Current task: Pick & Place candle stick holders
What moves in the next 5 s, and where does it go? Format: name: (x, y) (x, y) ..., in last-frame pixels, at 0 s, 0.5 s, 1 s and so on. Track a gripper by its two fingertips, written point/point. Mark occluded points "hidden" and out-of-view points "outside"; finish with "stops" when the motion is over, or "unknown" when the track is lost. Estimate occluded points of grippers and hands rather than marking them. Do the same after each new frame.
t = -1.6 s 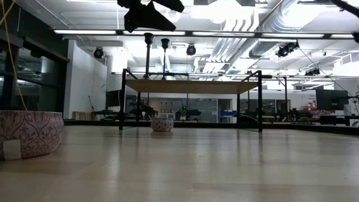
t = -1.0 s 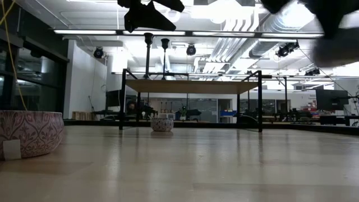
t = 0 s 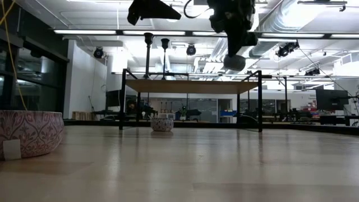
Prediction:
grey-white candle holder: (234, 62) (224, 67) (214, 65) (214, 72) (216, 80) (221, 82) (228, 82) stops
robot's left gripper: (180, 17)/outside (179, 15)/outside (179, 16)/outside (179, 16)/outside (179, 17)/outside (179, 16)/outside (179, 17)/outside (179, 16)/outside (179, 17)/outside (179, 17)/outside (165, 19)/(175, 2)
robot's right gripper: (231, 57)/(231, 57) (218, 69)/(218, 69) (210, 60)/(210, 60) (215, 72)/(215, 72) (209, 75)/(209, 75) (216, 78)/(216, 78) (223, 78)/(223, 78) (224, 79)/(224, 79) (223, 78)/(224, 78) (223, 75)/(226, 77) (225, 51)/(229, 54)

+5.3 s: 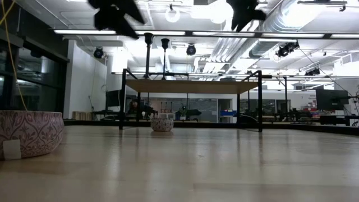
robot's left gripper: (139, 37)/(145, 24) (96, 59)/(94, 44) (85, 77)/(81, 63) (63, 73)/(60, 56) (20, 91)/(26, 77) (10, 103)/(22, 91) (16, 104)/(26, 92) (21, 104)/(27, 93) (13, 119)/(18, 110) (12, 121)/(16, 115) (12, 123)/(15, 118)
robot's right gripper: (233, 31)/(237, 33) (252, 20)/(257, 22) (244, 25)/(247, 32) (264, 34)/(265, 45) (272, 34)/(271, 45) stops

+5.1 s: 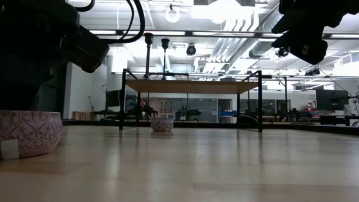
pink patterned candle holder: (21, 134) (18, 134) (12, 132) (10, 120) (17, 110) (52, 95) (89, 91) (112, 88) (127, 84) (142, 79) (152, 76)
robot's left gripper: (12, 123)/(15, 118) (9, 122)/(9, 118) (3, 120)/(3, 118) (2, 119)/(2, 119) (4, 117)/(4, 117) (49, 100)/(49, 100) (83, 95)/(83, 95) (110, 92)/(110, 92) (119, 88)/(119, 88) (133, 86)/(133, 86) (135, 86)/(135, 86)
robot's right gripper: (274, 34)/(274, 46) (274, 34)/(273, 46) (274, 34)/(273, 46) (274, 34)/(273, 46) (274, 34)/(273, 46) (274, 34)/(273, 46) (271, 35)/(271, 46) (265, 33)/(266, 44) (260, 29)/(261, 40) (258, 21)/(258, 32) (254, 13)/(253, 25)

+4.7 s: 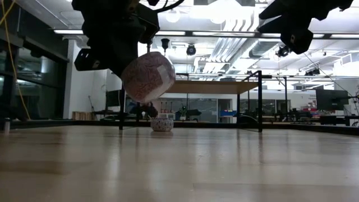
pink patterned candle holder: (148, 77) (154, 75) (160, 73) (165, 71) (173, 68) (181, 64) (186, 62) (186, 61) (185, 59) (184, 62) (183, 65)
robot's left gripper: (135, 86)/(135, 86) (135, 86)/(135, 86) (140, 86)/(140, 86) (152, 80)/(152, 80) (163, 70)/(163, 70) (166, 71)/(166, 71) (171, 67)/(171, 67) (171, 66)/(171, 66) (172, 63)/(172, 63) (171, 62)/(171, 62) (171, 70)/(171, 70)
robot's right gripper: (261, 19)/(259, 31) (242, 12)/(241, 24) (223, 22)/(226, 31) (236, 29)/(239, 39) (235, 25)/(238, 36) (230, 21)/(236, 39) (208, 33)/(218, 50) (204, 36)/(211, 51) (199, 41)/(208, 53) (199, 44)/(207, 53) (204, 45)/(203, 50)

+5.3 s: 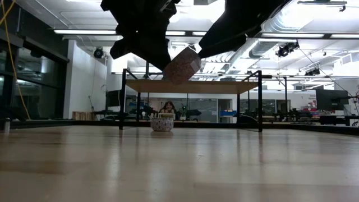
pink patterned candle holder: (182, 66) (178, 69) (174, 70) (175, 69) (178, 68) (177, 68) (177, 67) (177, 67) (177, 67) (178, 67) (184, 66)
robot's left gripper: (169, 72)/(169, 72) (164, 75)/(164, 75) (163, 76)/(163, 76) (163, 76)/(163, 76) (166, 74)/(166, 74) (167, 73)/(167, 73) (167, 73)/(167, 73) (167, 73)/(167, 73) (167, 73)/(167, 73) (167, 73)/(167, 73) (164, 75)/(170, 71)
robot's right gripper: (202, 46)/(199, 57) (191, 54)/(185, 69) (173, 60)/(170, 70) (167, 65)/(165, 76) (164, 60)/(162, 72) (171, 62)/(165, 75) (172, 63)/(166, 77) (170, 60)/(165, 75) (170, 61)/(165, 75) (170, 61)/(165, 75) (177, 61)/(172, 74)

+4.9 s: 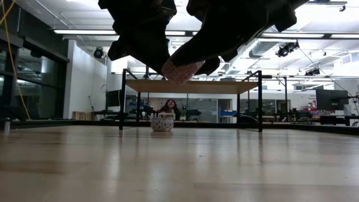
pink patterned candle holder: (182, 66) (189, 63) (196, 60) (203, 57) (206, 58) (200, 64) (198, 72) (198, 75) stops
robot's left gripper: (165, 74)/(169, 71) (166, 50)/(172, 43) (147, 44)/(152, 41) stops
robot's right gripper: (176, 62)/(171, 75) (186, 72)/(181, 84) (182, 60)/(185, 68) (191, 61)/(203, 61) (194, 60)/(209, 61) (188, 63)/(202, 65) (188, 71)/(202, 73) (189, 76)/(204, 77) (189, 79)/(203, 80) (187, 78)/(201, 80) (183, 75)/(197, 77)

